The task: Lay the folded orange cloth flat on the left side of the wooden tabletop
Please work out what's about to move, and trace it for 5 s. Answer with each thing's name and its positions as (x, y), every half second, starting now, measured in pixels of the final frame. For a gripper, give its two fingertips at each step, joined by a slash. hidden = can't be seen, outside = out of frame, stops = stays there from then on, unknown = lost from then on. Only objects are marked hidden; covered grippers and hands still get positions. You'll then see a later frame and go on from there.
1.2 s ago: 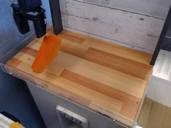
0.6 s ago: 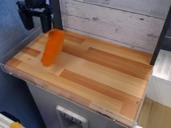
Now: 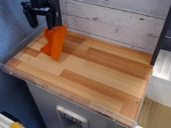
orange cloth: (54, 42) (63, 47) (63, 47) (63, 48) (63, 50) (63, 55) (61, 60) (60, 61) stops
robot gripper: (34, 27)/(50, 29) (42, 34)/(47, 34) (46, 40)/(48, 40) (48, 46)/(50, 46) (48, 50)/(50, 50) (48, 54)/(50, 55) (46, 59)/(48, 59) (43, 56)/(47, 57) (57, 56)/(68, 60) (76, 59)/(95, 65) (87, 60)/(111, 69)

